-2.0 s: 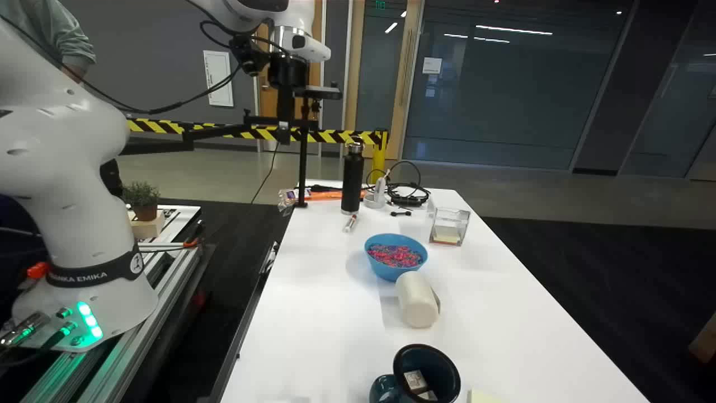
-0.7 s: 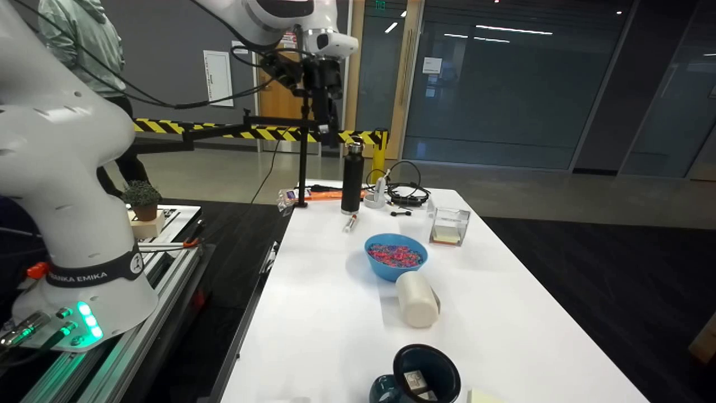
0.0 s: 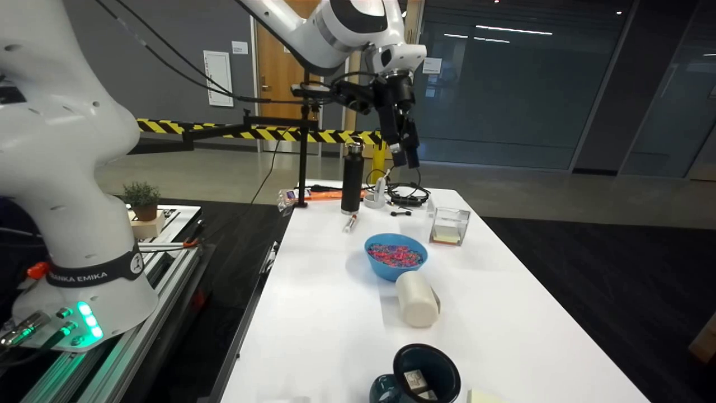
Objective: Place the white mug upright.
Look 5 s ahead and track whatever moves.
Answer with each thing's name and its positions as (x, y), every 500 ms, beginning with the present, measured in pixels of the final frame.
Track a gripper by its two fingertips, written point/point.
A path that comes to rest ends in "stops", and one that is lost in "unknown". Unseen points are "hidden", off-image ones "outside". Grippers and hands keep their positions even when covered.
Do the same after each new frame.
gripper: (403, 165)/(416, 167) (416, 202)/(430, 203) (410, 210)/(424, 210) (412, 216)/(424, 216) (417, 243)/(425, 240) (422, 256)/(428, 252) (421, 264)/(425, 260) (419, 267)/(420, 263) (419, 273)/(419, 269) (420, 277)/(419, 273) (419, 279)/(417, 275)

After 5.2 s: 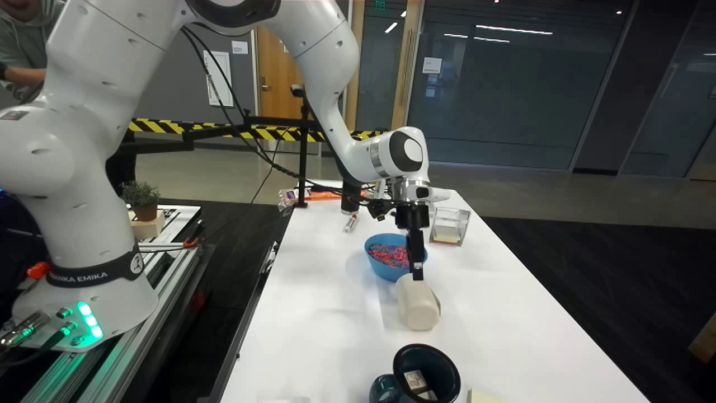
white mug: (418, 301) (419, 304) (423, 308) (427, 312) (429, 317) (434, 320) (443, 316) (443, 309) (446, 302) (452, 294) (454, 291)
gripper: (419, 280)/(416, 276) (425, 281)/(419, 280) (429, 279)/(421, 282) (434, 279)/(426, 285) (436, 290)/(431, 296) (439, 296)/(437, 298) (448, 294)/(448, 294) (446, 291)/(446, 291) (447, 282)/(447, 282) stops

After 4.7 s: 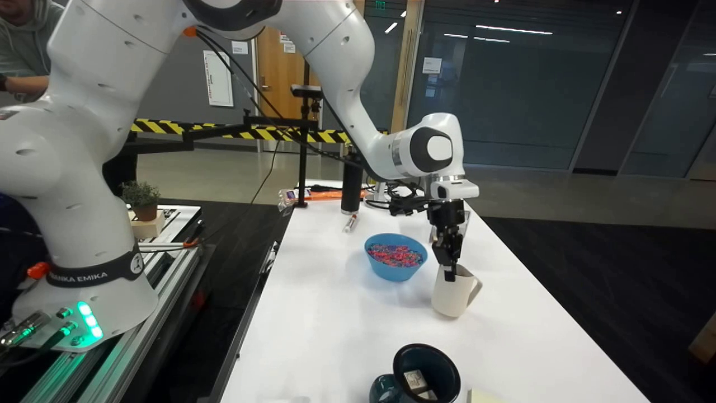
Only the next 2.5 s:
gripper: (452, 280)/(453, 280) (450, 281)/(451, 280) (448, 281)/(450, 280) (440, 283)/(453, 275) (435, 256)/(455, 245) (420, 225)/(433, 220)

